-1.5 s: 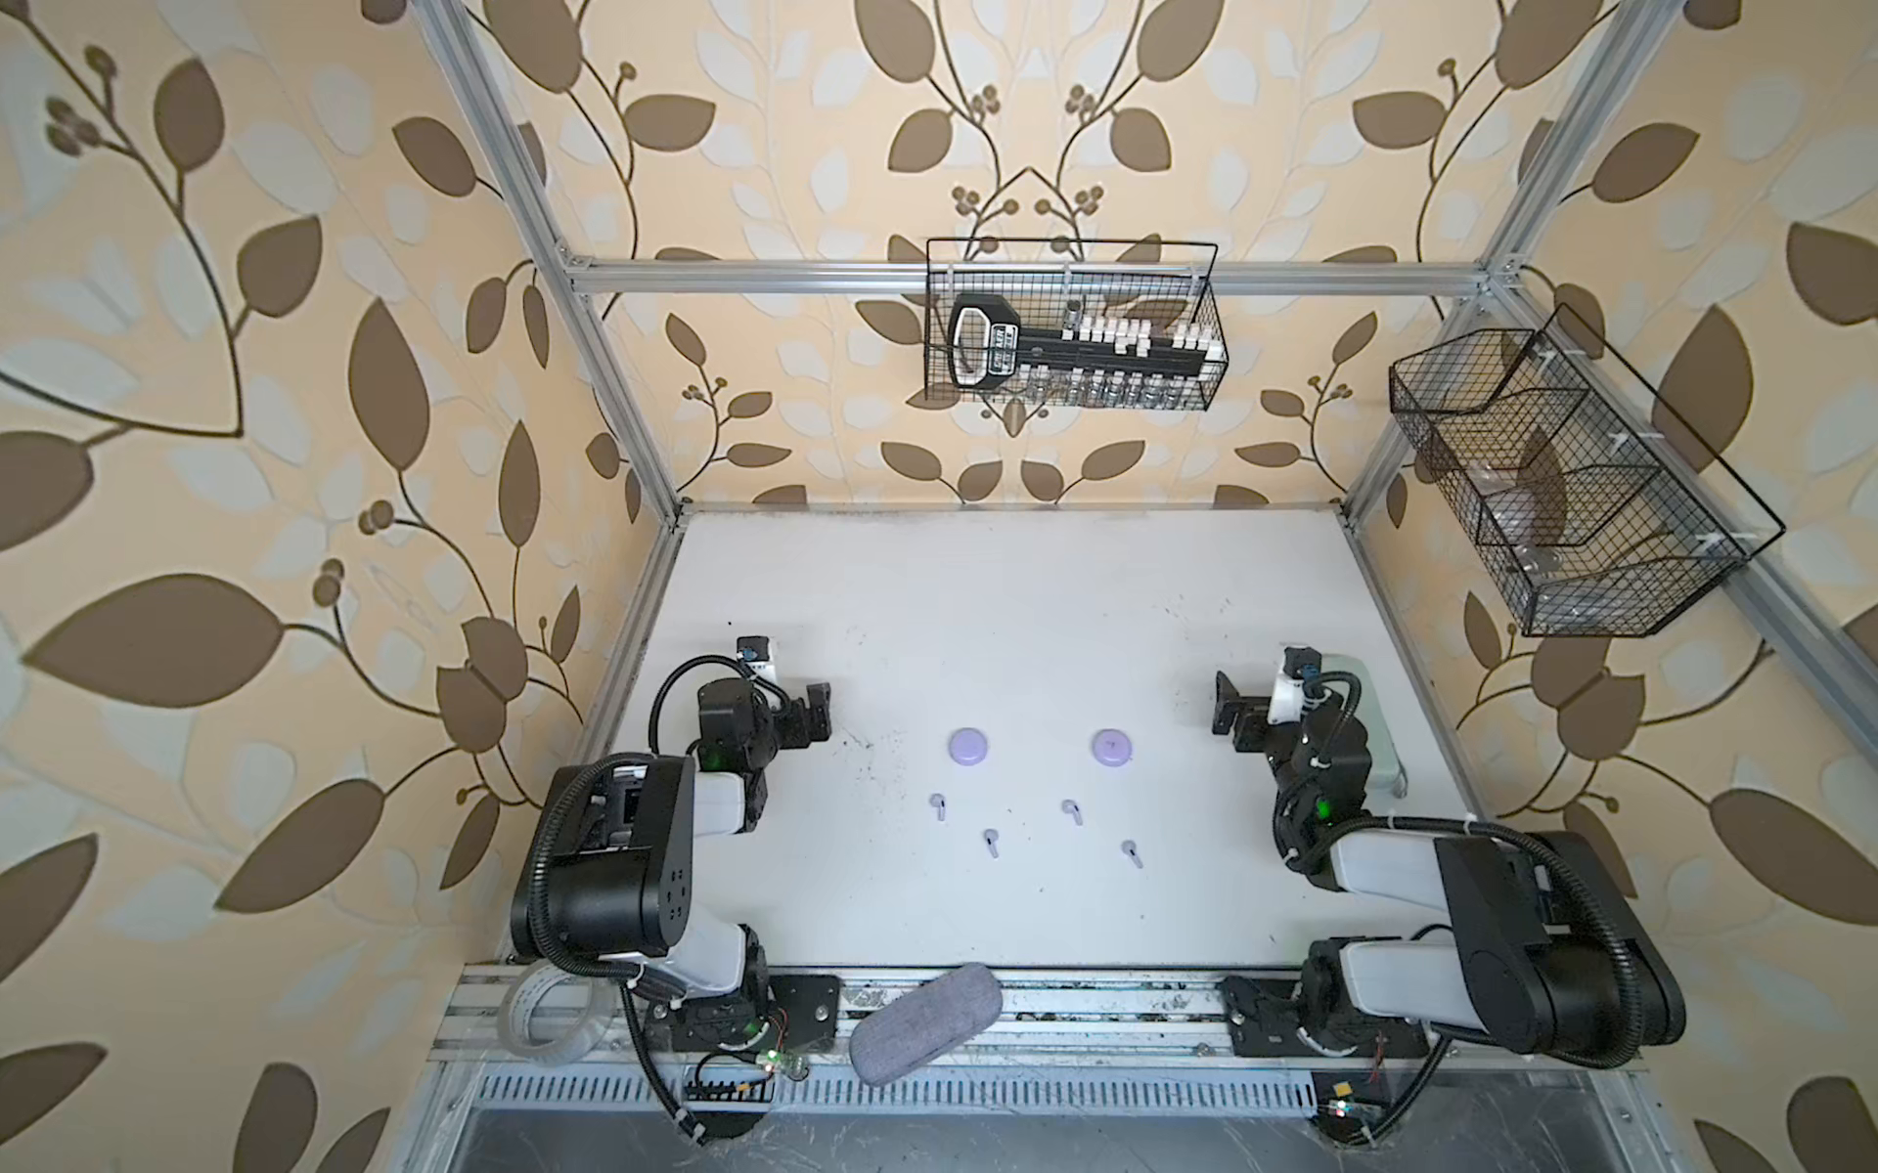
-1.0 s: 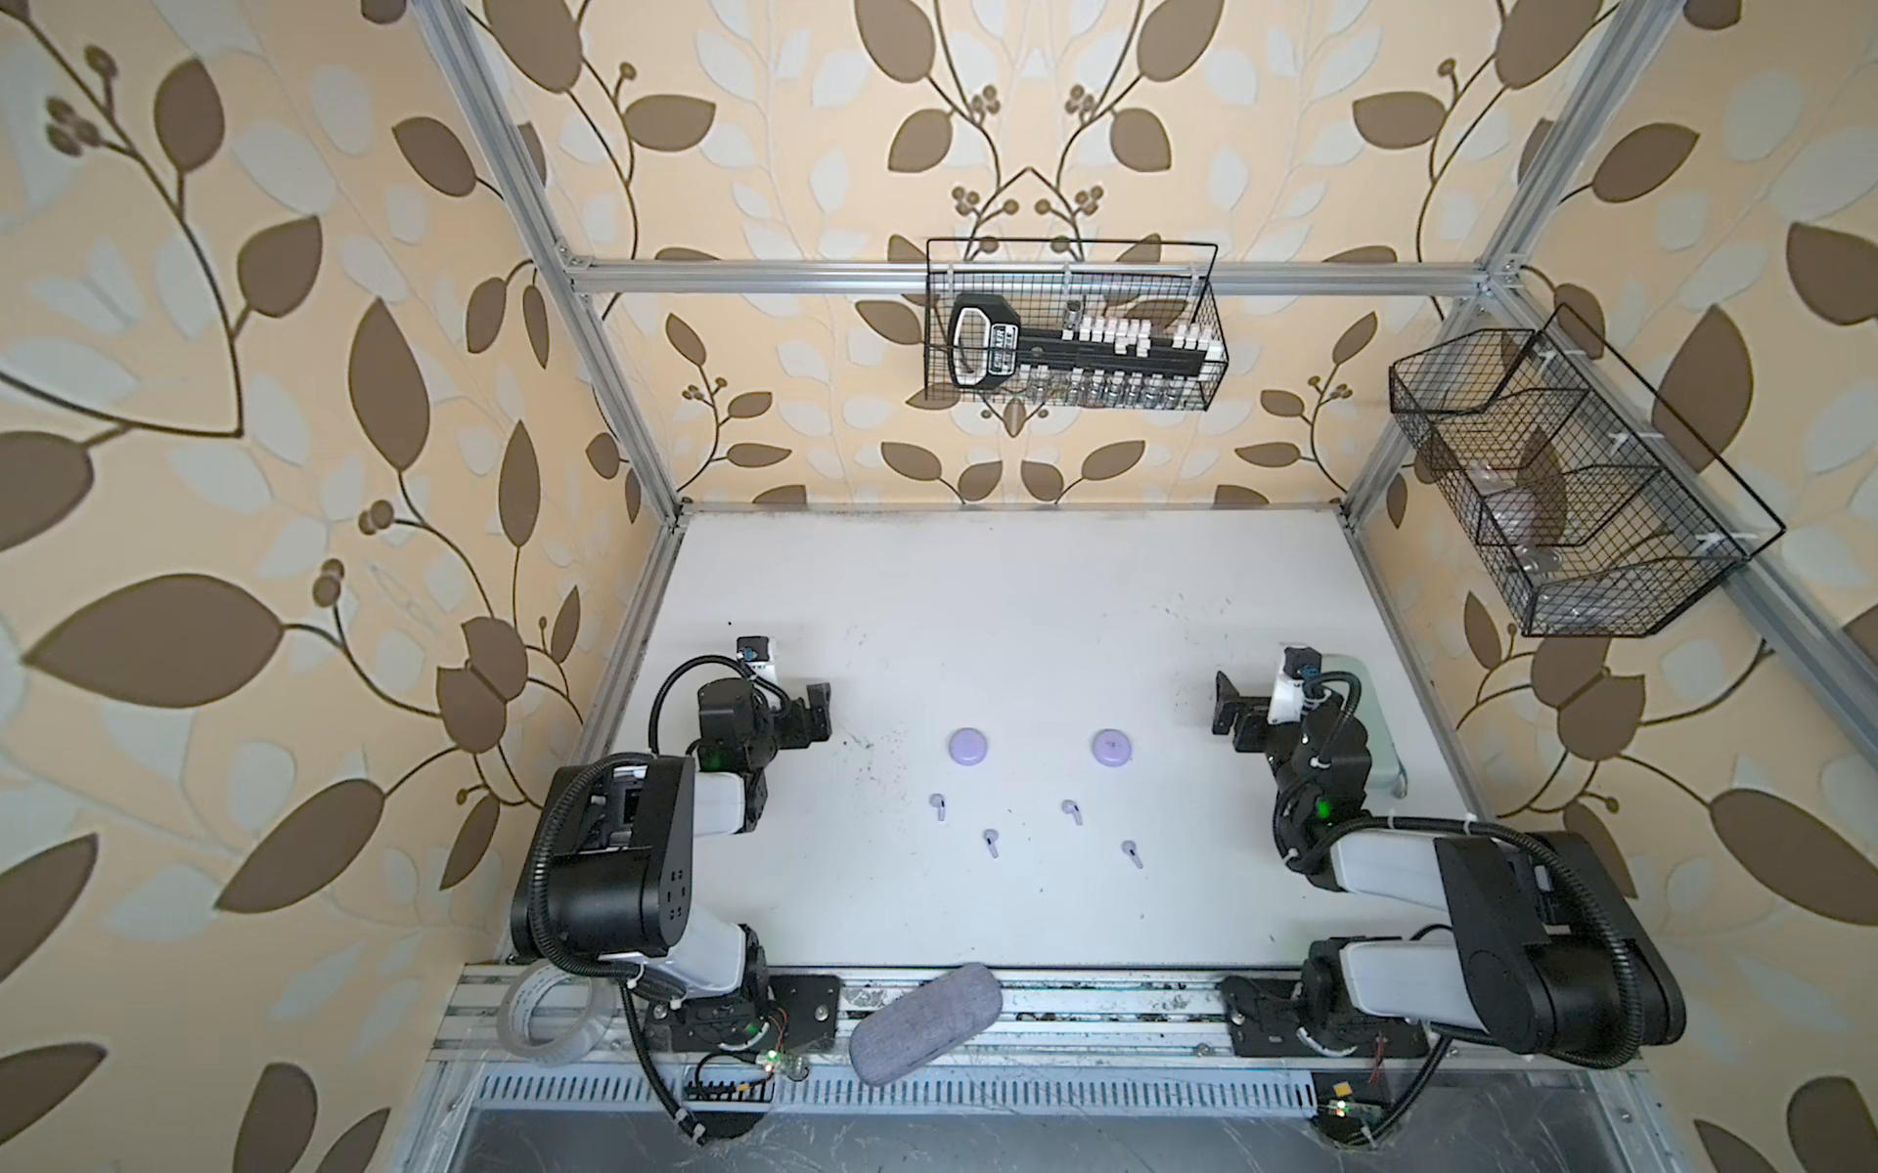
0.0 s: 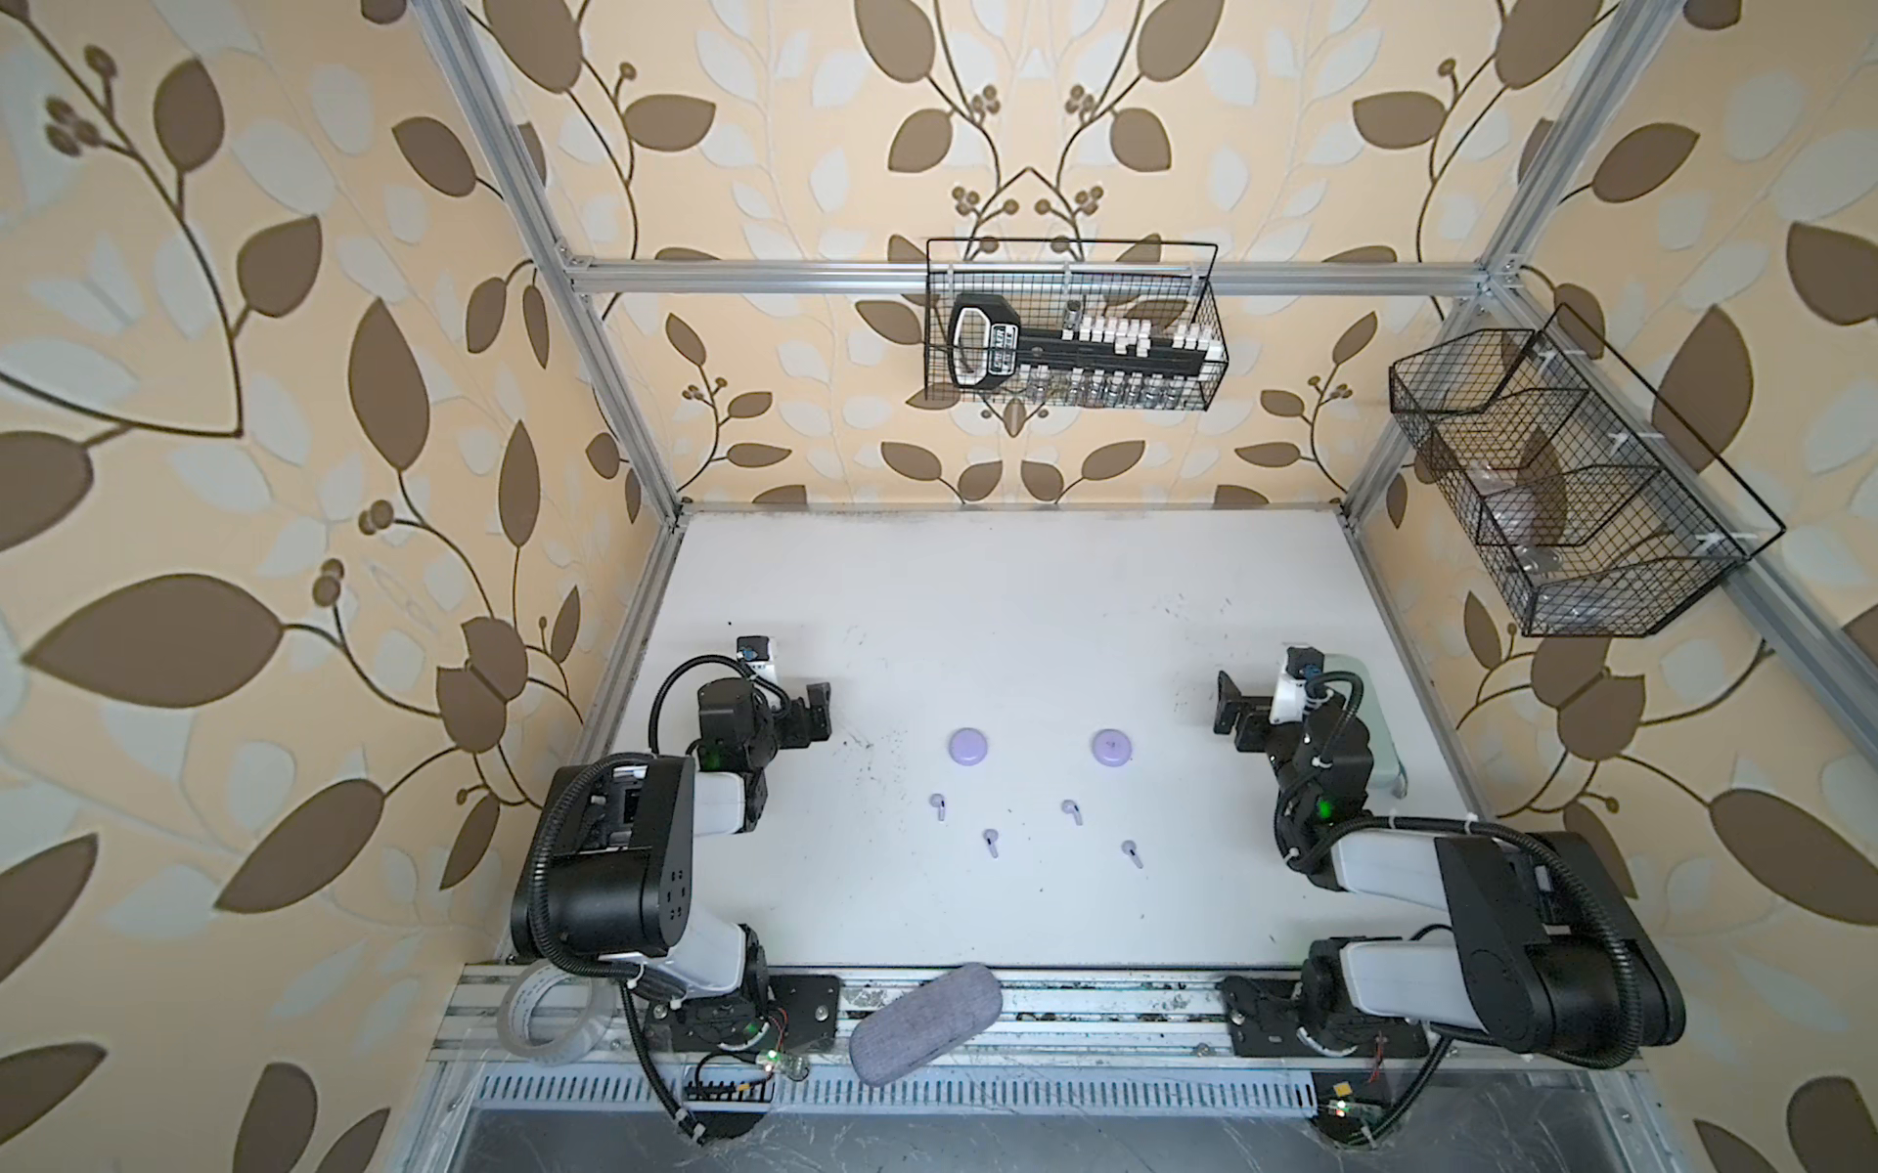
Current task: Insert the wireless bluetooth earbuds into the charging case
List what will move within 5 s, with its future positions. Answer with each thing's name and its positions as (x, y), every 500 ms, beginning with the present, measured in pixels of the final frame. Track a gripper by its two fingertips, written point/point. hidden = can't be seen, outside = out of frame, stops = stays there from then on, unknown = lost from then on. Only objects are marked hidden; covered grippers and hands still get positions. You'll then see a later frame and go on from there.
left gripper: (825, 733)/(825, 689) (815, 712)/(815, 667) (806, 691)/(806, 645) (805, 684)/(805, 640) (819, 681)/(819, 647) (837, 664)/(840, 646) (872, 681)/(875, 669) stops
right gripper: (1218, 730)/(1221, 677) (1234, 695)/(1246, 646) (1250, 661)/(1272, 615) (1237, 659)/(1259, 612) (1194, 688)/(1207, 638) (1155, 710)/(1160, 660) (1098, 758)/(1095, 705) (1063, 774)/(1060, 724) (1071, 771)/(1068, 724) stops

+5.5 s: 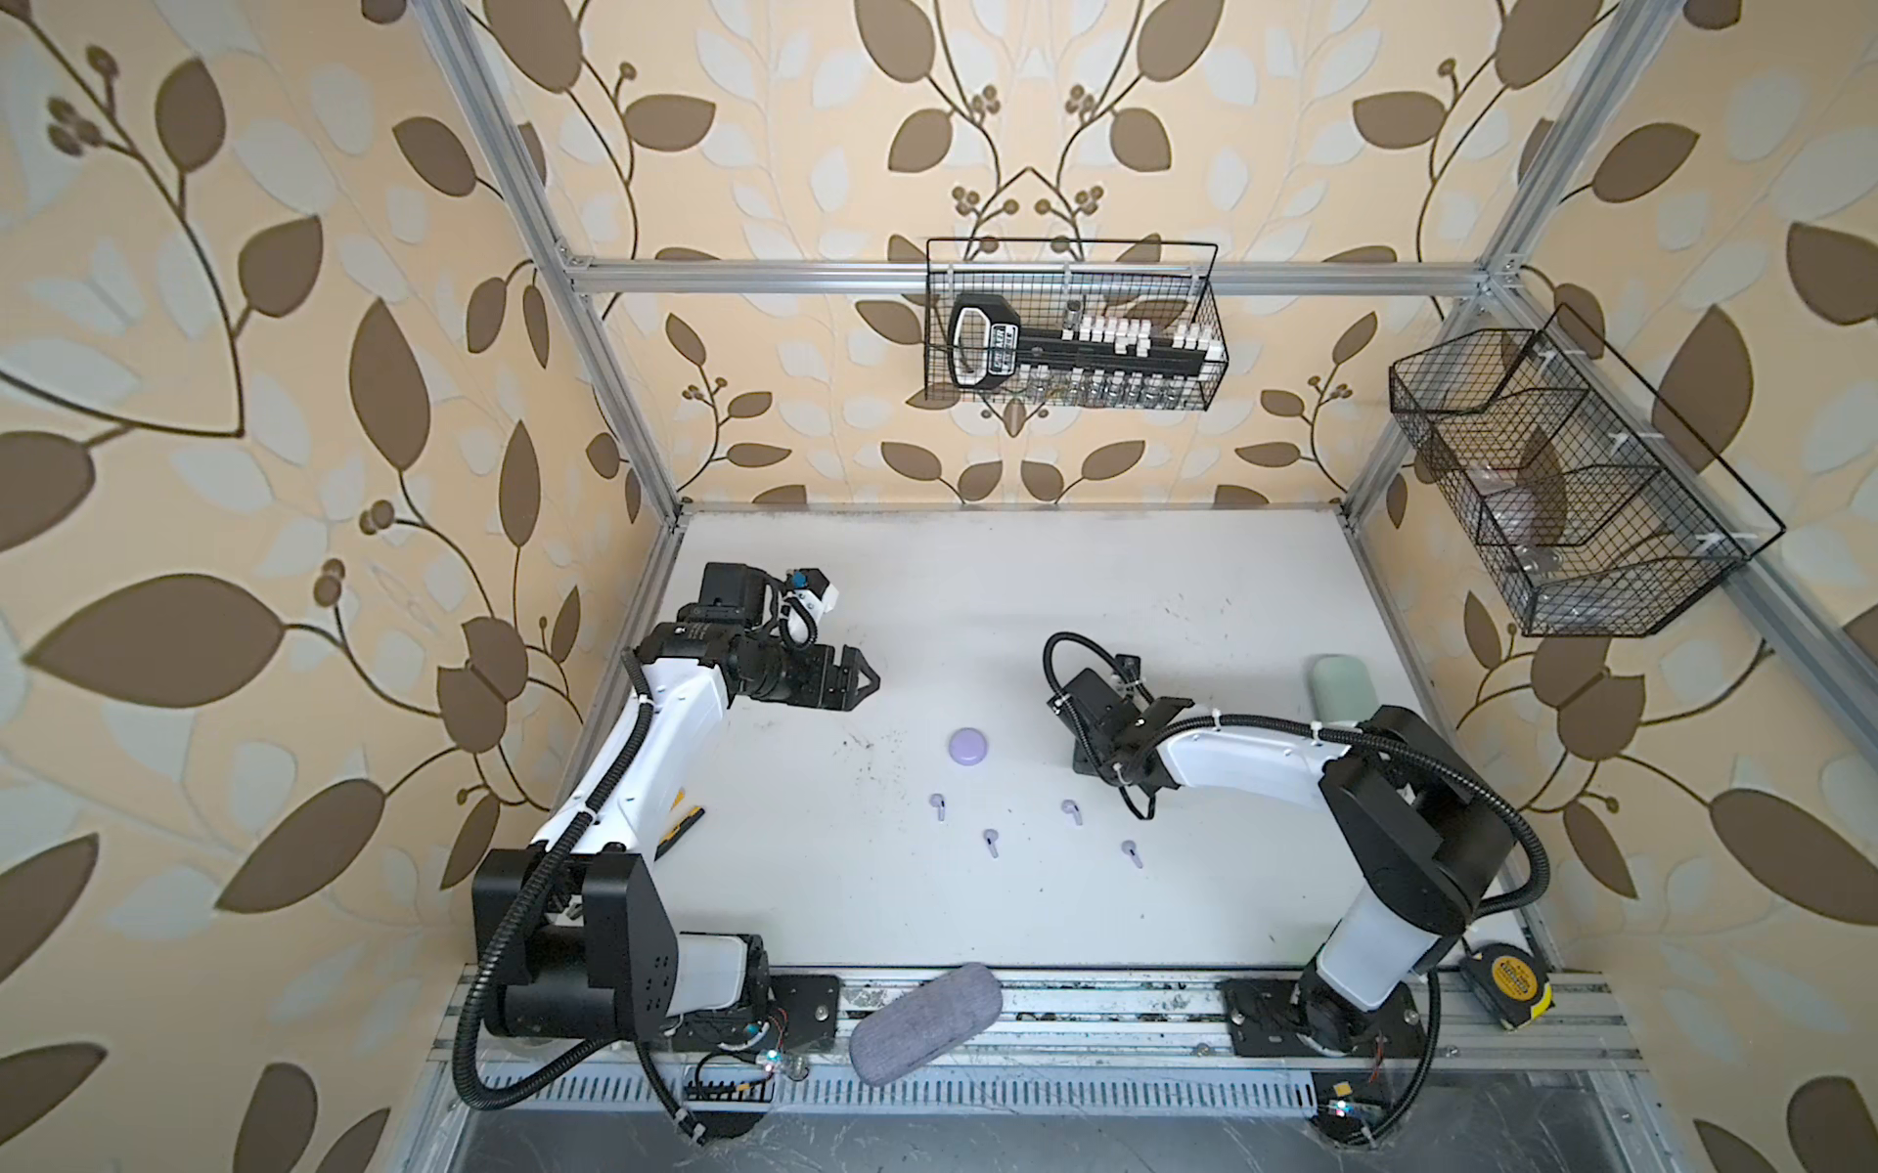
purple round charging case: hidden hidden hidden hidden hidden (1007, 743) (965, 754) (950, 747) (942, 742) stops
left gripper: (877, 689)/(880, 677) (877, 689)/(880, 677) (878, 690)/(881, 678) (881, 692)/(884, 680) (889, 693)/(891, 682) (906, 704)/(909, 695) (921, 723)/(924, 715) (934, 744)/(934, 733) (936, 754)/(933, 739) stops
right gripper: (1080, 771)/(1080, 727) (1083, 771)/(1083, 727) (1083, 771)/(1083, 731) (1080, 772)/(1080, 737) (1053, 774)/(1053, 742) (989, 759)/(1010, 740) (945, 774)/(970, 751) (922, 765)/(955, 744) (913, 765)/(948, 742) stops

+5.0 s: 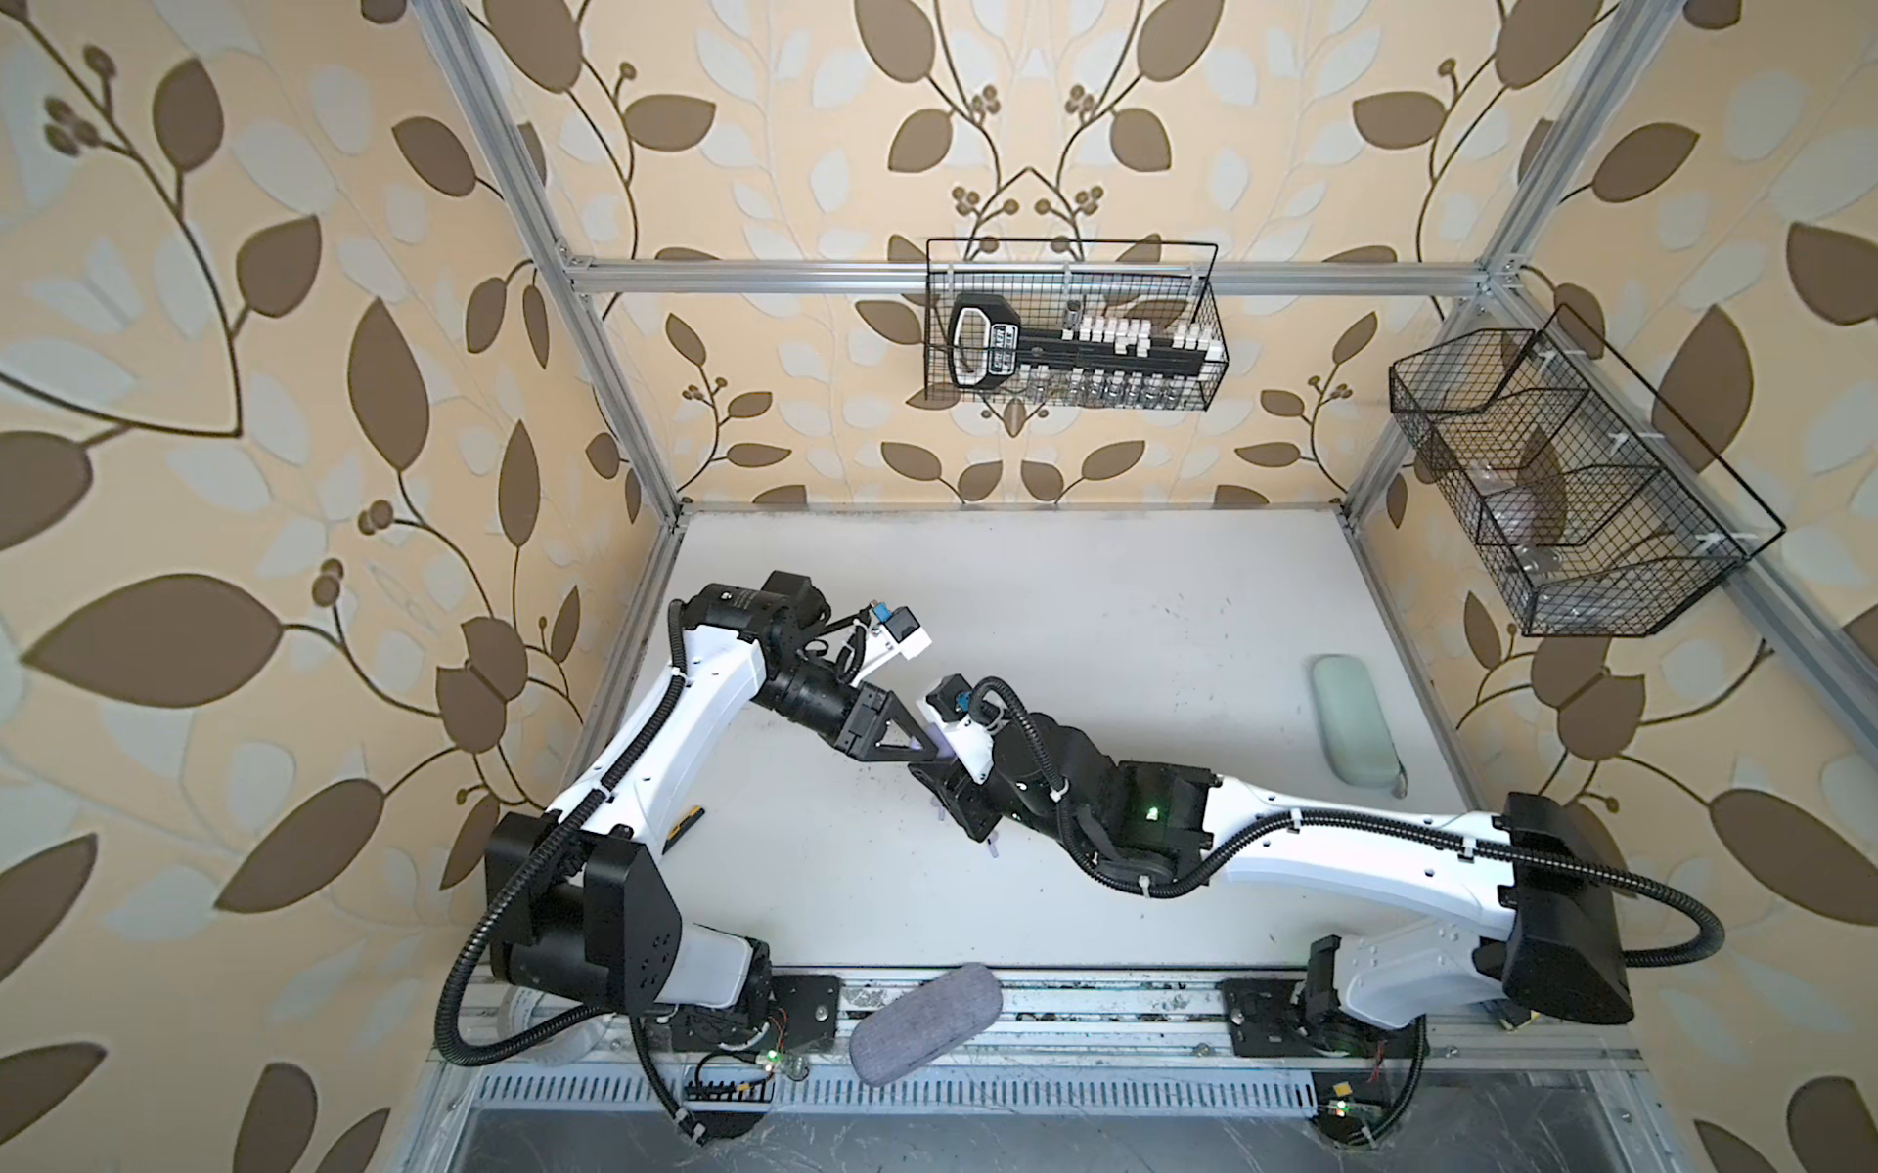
purple round charging case: (936, 739) (935, 739) (933, 739) (933, 739) (930, 739) (930, 739) (938, 742) (939, 739) (932, 741) (938, 752) (946, 785)
left gripper: (939, 760)/(933, 742) (939, 759)/(933, 741) (939, 757)/(933, 739) (939, 757)/(933, 739) (936, 759)/(933, 742) (936, 760)/(933, 742) (942, 760)/(936, 745) (942, 760)/(936, 745) (938, 758)/(929, 744) (943, 769)/(934, 754) (947, 800)/(938, 785)
right gripper: (907, 765)/(942, 739) (907, 765)/(941, 739) (910, 762)/(938, 738) (910, 763)/(935, 736) (910, 765)/(930, 736) (910, 765)/(930, 736) (918, 768)/(947, 739) (965, 760)/(983, 754) (990, 764)/(1001, 757) (989, 773)/(998, 764) (977, 796)/(985, 785)

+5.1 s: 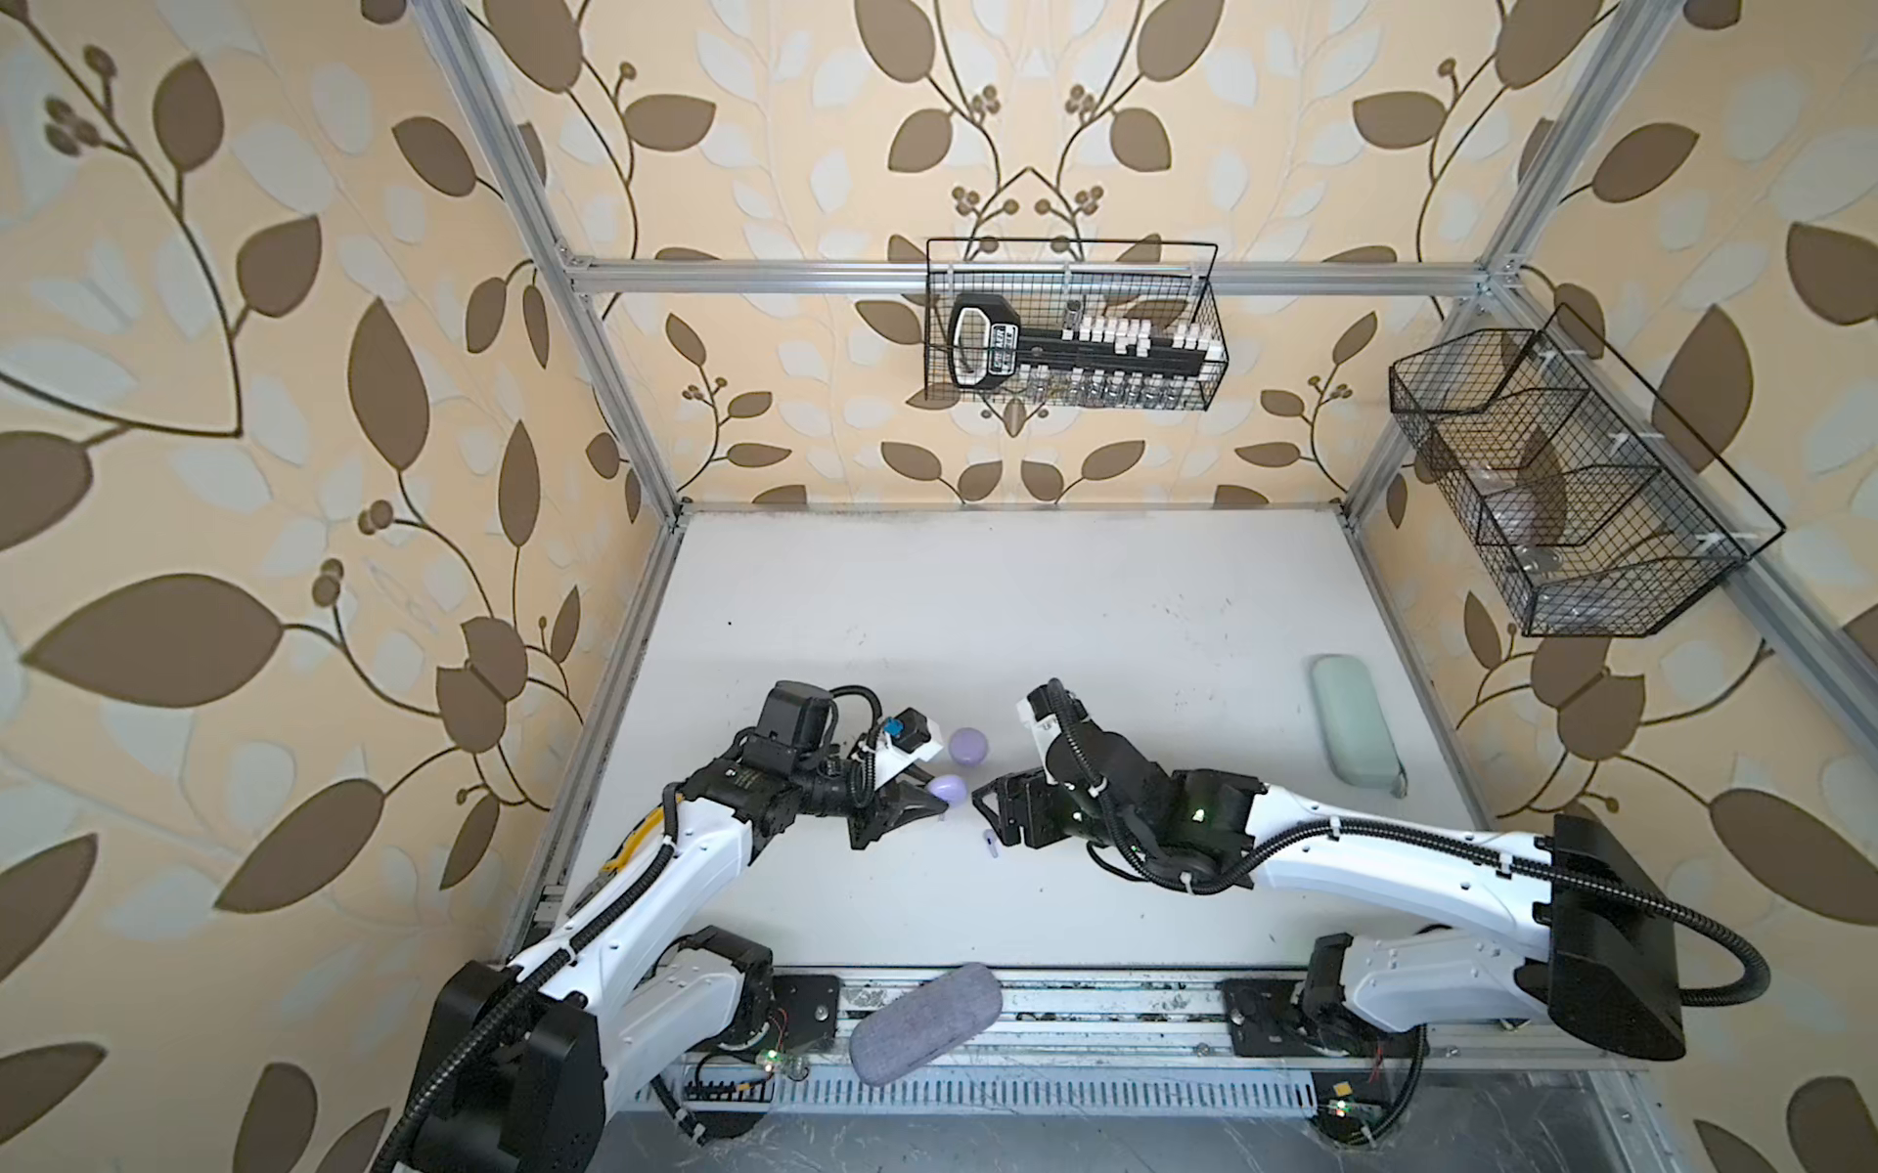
right gripper: (974, 801)/(983, 789) (954, 818)/(965, 804) (951, 821)/(962, 806) (958, 801)/(969, 789) (965, 786)/(974, 774) (980, 780)/(989, 771) (1012, 771)/(1021, 762) (1036, 783)/(1045, 771) (1055, 790)/(1059, 779) (1063, 798)/(1065, 784) (1068, 806)/(1068, 789)

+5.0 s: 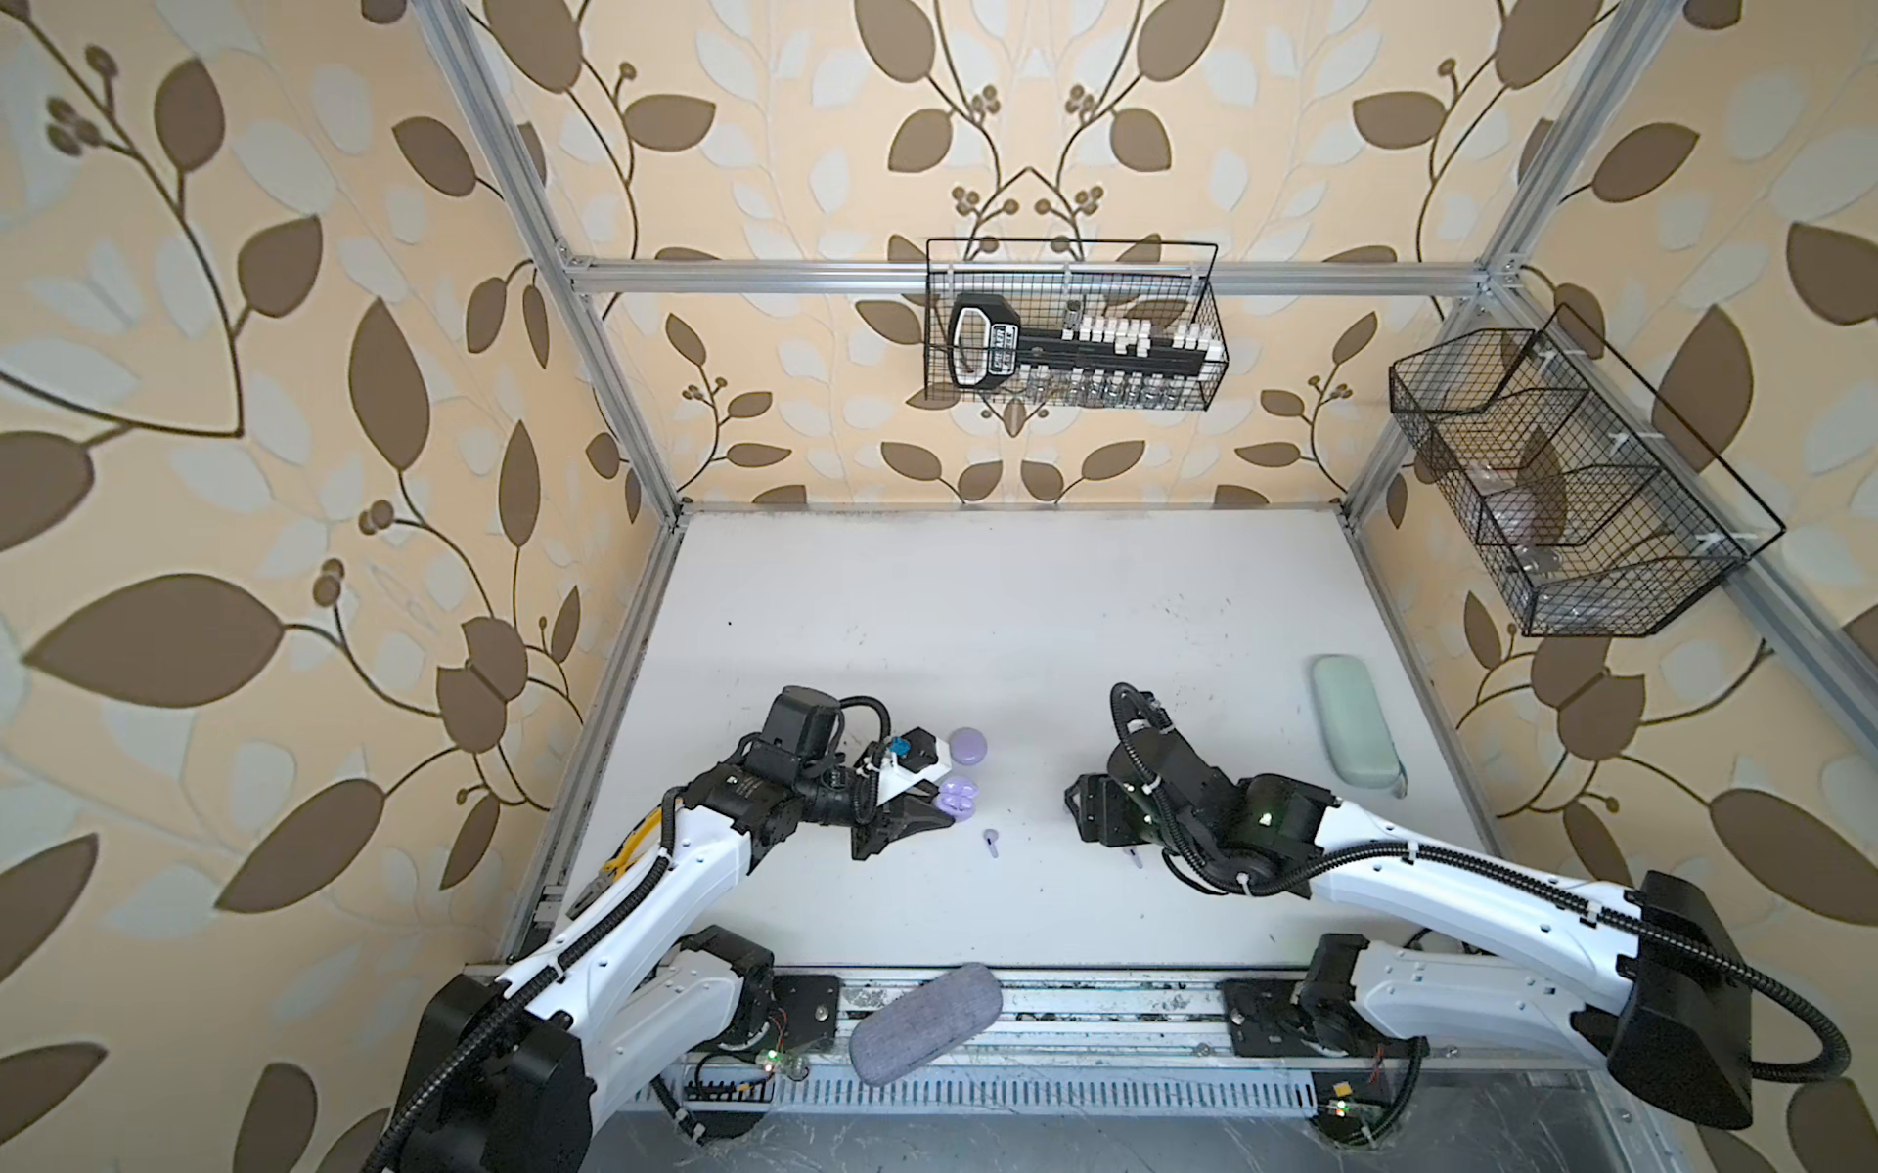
right gripper: (1068, 806)/(1068, 789) (1074, 827)/(1071, 804) (1100, 853)/(1094, 818) (1103, 863)/(1096, 829) (1106, 873)/(1098, 840) stops

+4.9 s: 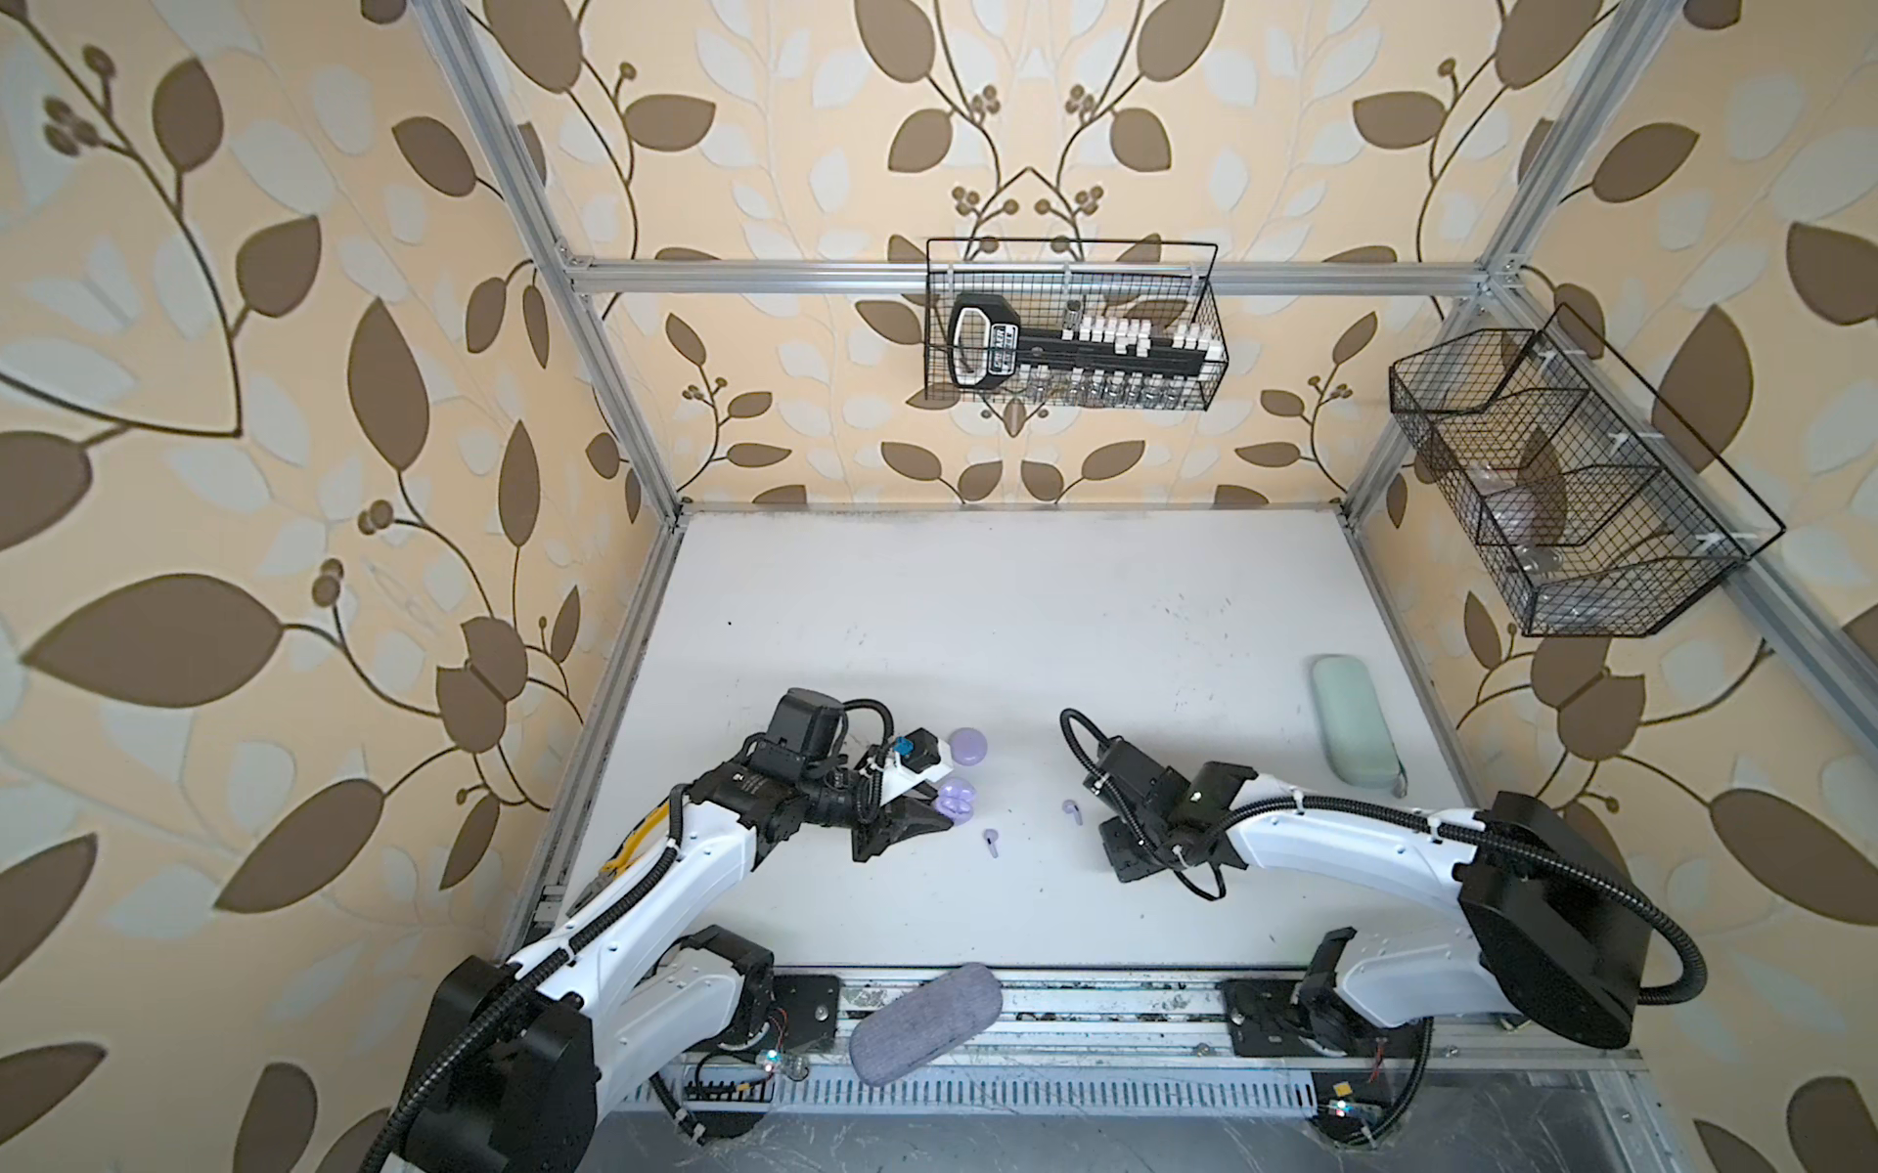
right gripper: (1118, 874)/(1109, 842) (1121, 871)/(1112, 842) (1121, 868)/(1115, 845) (1121, 863)/(1118, 847) (1121, 862)/(1118, 847) (1121, 861)/(1118, 847) (1119, 858)/(1116, 843) (1116, 847)/(1113, 835) (1107, 828)/(1105, 817) (1090, 807)/(1091, 795) (1059, 786)/(1062, 777)

